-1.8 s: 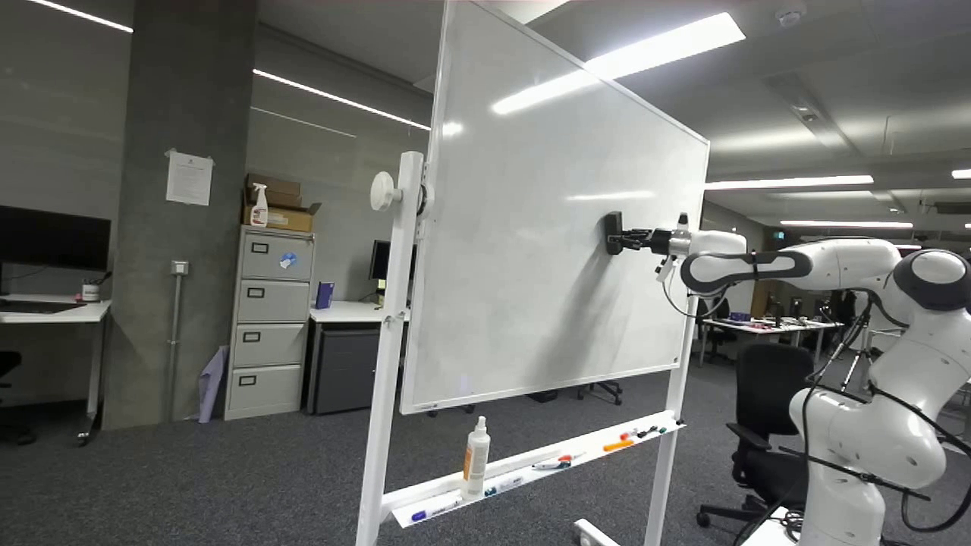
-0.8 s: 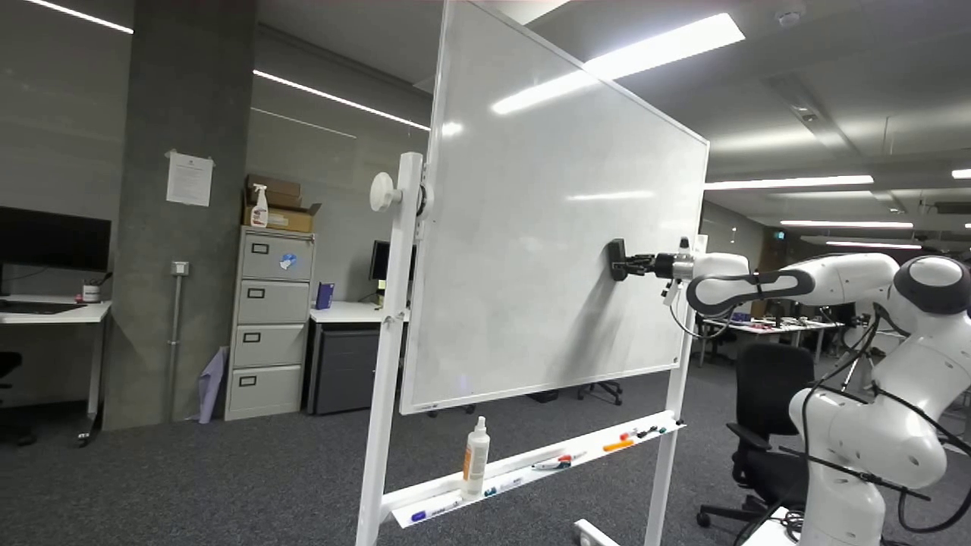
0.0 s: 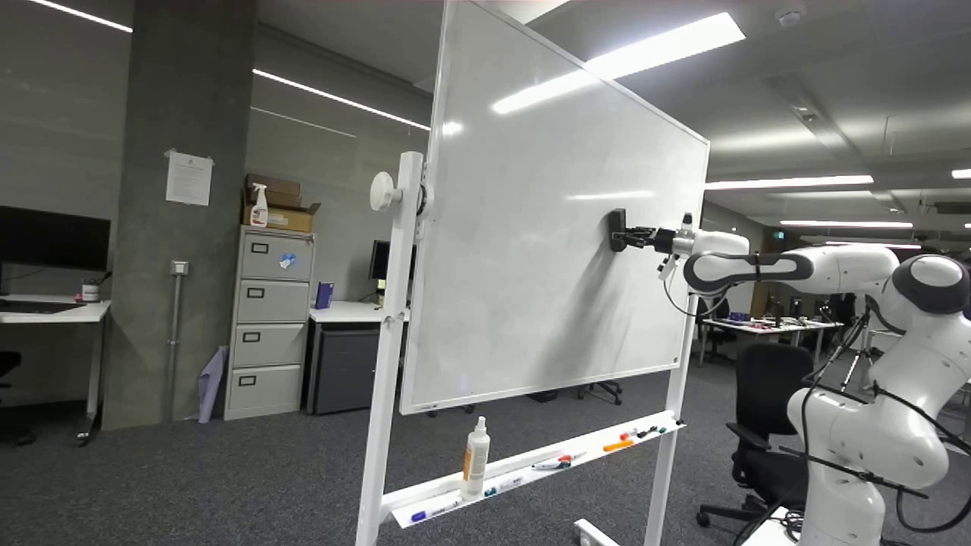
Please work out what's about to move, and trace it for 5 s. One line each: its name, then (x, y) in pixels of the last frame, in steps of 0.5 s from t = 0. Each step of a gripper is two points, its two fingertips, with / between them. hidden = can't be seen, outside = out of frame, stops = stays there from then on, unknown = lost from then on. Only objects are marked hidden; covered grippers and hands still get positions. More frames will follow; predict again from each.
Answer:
black whiteboard eraser: (617, 231) (605, 223) (594, 225) (588, 262) (606, 261) (621, 260) (615, 273) (620, 275) (631, 279) (629, 279) (618, 272)
gripper: (618, 230)/(612, 234) (604, 222)/(599, 226) (593, 225)/(587, 231) (589, 261)/(585, 269) (620, 248)/(613, 257) (625, 256)/(617, 266) (616, 271)/(610, 281) (622, 273)/(615, 283) (635, 278)/(628, 287) (634, 279)/(626, 288) (620, 270)/(613, 281)

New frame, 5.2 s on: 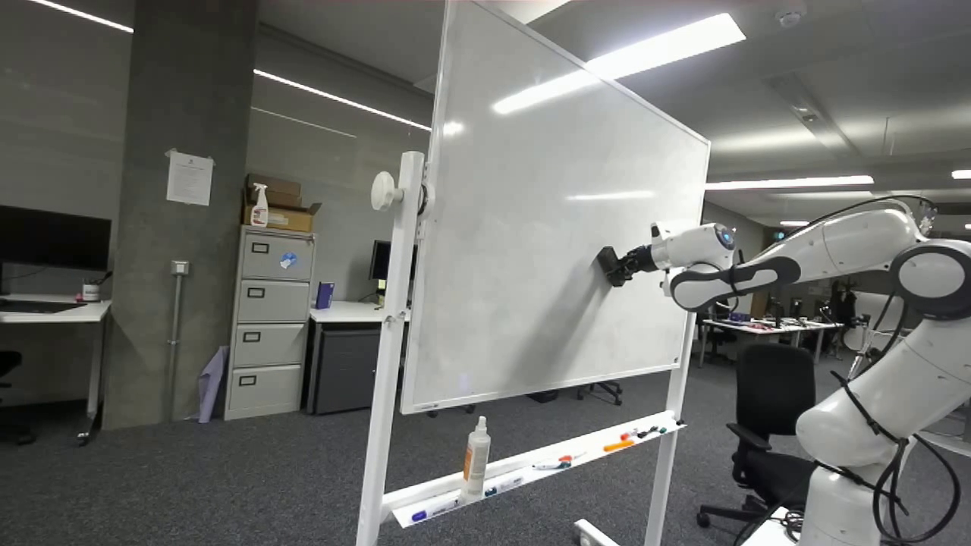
black whiteboard eraser: (611, 265) (608, 253) (605, 245) (598, 265) (593, 304) (631, 330) (669, 351) (669, 352) (674, 360) (693, 374) (706, 388)
gripper: (613, 263)/(607, 274) (605, 239)/(598, 251) (608, 241)/(601, 253) (600, 262)/(595, 273) (584, 303)/(586, 315) (634, 338)/(640, 344) (672, 356)/(672, 359) (670, 356)/(670, 359) (673, 361)/(668, 365) (700, 379)/(689, 380) (714, 390)/(698, 389)

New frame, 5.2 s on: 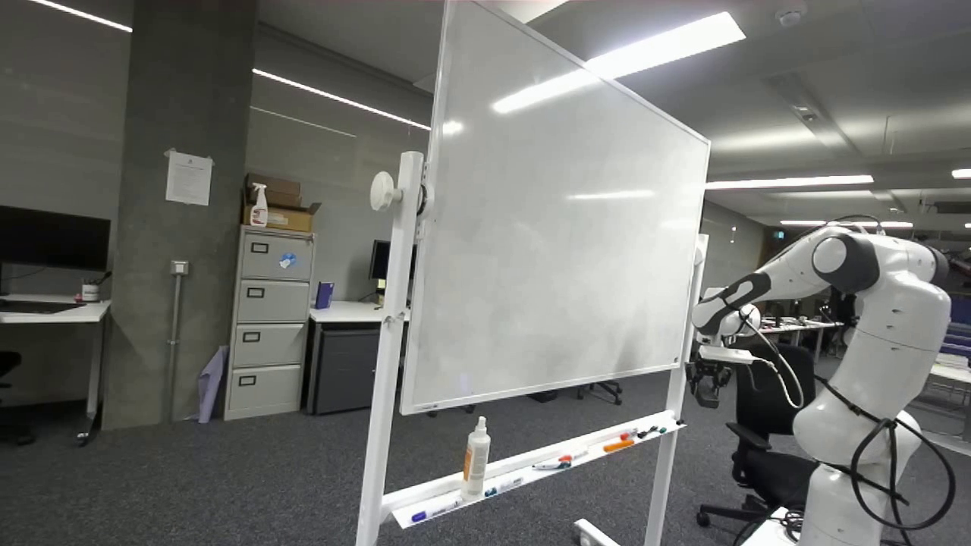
black whiteboard eraser: (707, 394) (677, 408) (666, 406) (656, 406) (646, 405) (649, 409) (646, 418) (642, 423) stops
gripper: (713, 397)/(696, 395) (686, 415)/(668, 409) (675, 416)/(658, 410) (661, 414)/(647, 404) (653, 416)/(640, 405) (655, 420)/(643, 408) (653, 427)/(642, 415) (646, 430)/(636, 417) stops

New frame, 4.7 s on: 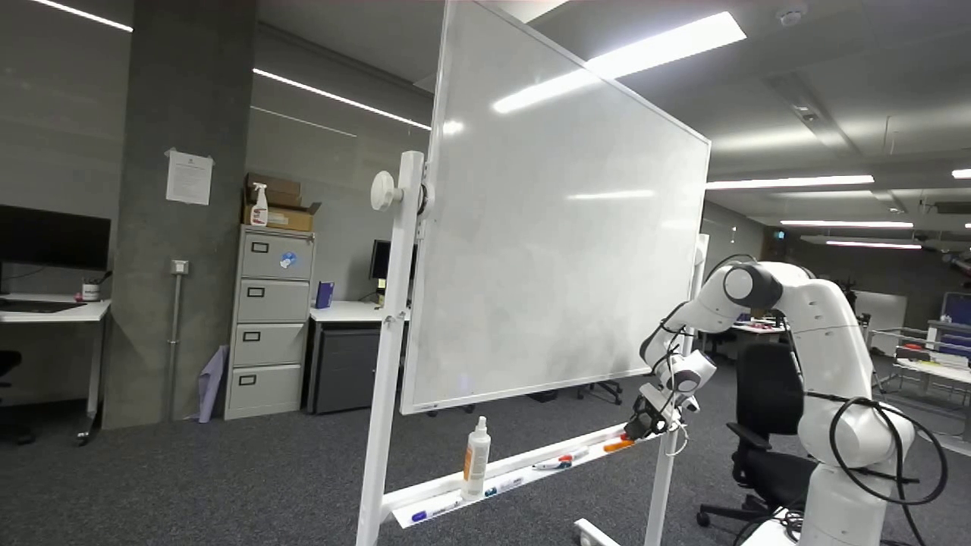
gripper: (645, 436)/(634, 423) (644, 436)/(633, 424) (646, 437)/(631, 421) (649, 438)/(630, 417) (650, 433)/(628, 415) (668, 424)/(643, 413) (688, 418)/(666, 417) (696, 393)/(685, 394) (689, 357)/(683, 362) (676, 306)/(669, 312) (680, 239)/(667, 240)

